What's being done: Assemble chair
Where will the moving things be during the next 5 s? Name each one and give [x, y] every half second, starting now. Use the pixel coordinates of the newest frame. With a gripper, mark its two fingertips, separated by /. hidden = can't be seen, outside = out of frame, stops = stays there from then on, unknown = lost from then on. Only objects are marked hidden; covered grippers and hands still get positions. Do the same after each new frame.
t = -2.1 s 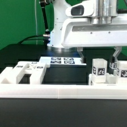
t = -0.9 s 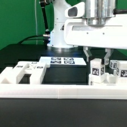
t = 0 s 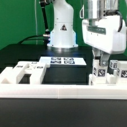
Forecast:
gripper: [98, 63]/[103, 65] [100, 63]/[102, 65] [98, 61]/[104, 66] [93, 62]/[112, 65] [89, 64]/[112, 65] [86, 65]/[110, 65] [93, 65]/[104, 65] [94, 65]/[104, 66] [97, 65]/[104, 67] [99, 65]/[102, 67] [101, 65]/[101, 67]

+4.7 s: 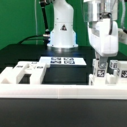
white chair leg: [100, 73] [100, 73] [100, 73] [100, 73] [100, 73] [99, 73] [98, 73] [99, 73] [100, 73] [97, 73] [97, 73]
gripper: [100, 65]/[102, 67] [100, 65]/[102, 68] [95, 64]/[107, 69] [90, 64]/[111, 68] [87, 65]/[111, 66] [93, 65]/[105, 66] [94, 65]/[104, 66] [96, 65]/[103, 67] [99, 65]/[101, 67] [98, 65]/[98, 67] [98, 64]/[98, 68]

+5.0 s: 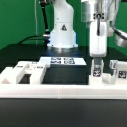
gripper: [98, 64]/[98, 68] [95, 56]/[104, 61] [95, 57]/[104, 62] [91, 54]/[105, 59] [89, 56]/[109, 60] [86, 58]/[109, 59] [87, 60]/[109, 60] [84, 67]/[106, 67] [83, 67]/[106, 68] [81, 73]/[103, 73] [80, 78]/[101, 78]

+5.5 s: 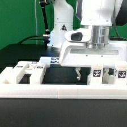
white chair leg: [97, 73] [97, 73] [90, 66] [87, 63] [85, 64] [84, 64] [78, 71] [75, 75] [74, 76] stops
white chair leg: [121, 74] [121, 73] [114, 66] [111, 63] [109, 64] [107, 65] [100, 73] [96, 76] [95, 78] stops
white chair seat: [106, 83] [105, 82] [99, 75] [95, 72] [93, 68] [92, 65] [87, 64] stops
gripper: [81, 80]/[101, 81] [86, 80]/[96, 81] [80, 74]/[90, 74] [75, 68]/[86, 68] [76, 62]/[87, 62] [75, 57]/[85, 58] [73, 58]/[83, 59] [70, 55]/[82, 57] [64, 56]/[83, 59] [60, 51]/[80, 53] [59, 54]/[80, 56]

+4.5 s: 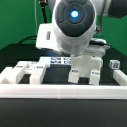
gripper: [60, 51]/[80, 53] [59, 54]/[80, 56] [56, 53]/[78, 54] [52, 55]/[75, 55] [42, 57]/[65, 58] [31, 61]/[53, 62] [28, 64]/[49, 65] [29, 71]/[50, 71] [27, 75]/[48, 76] [26, 79]/[47, 80] [30, 80]/[42, 80]

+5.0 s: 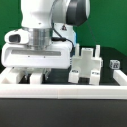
white chair backrest: [29, 72] [27, 72] [30, 59] [36, 46] [50, 37] [56, 37] [68, 37] [77, 38] [84, 39] [87, 40] [87, 40]
gripper: [30, 80]/[42, 80] [32, 80]/[41, 80] [34, 71]/[43, 71] [41, 47]/[51, 47] [59, 41]/[69, 41] [59, 41]/[69, 41] [78, 41]/[87, 41] [79, 42]/[89, 43] [92, 43]/[102, 43] [91, 44]/[101, 44] [93, 44]/[103, 44]

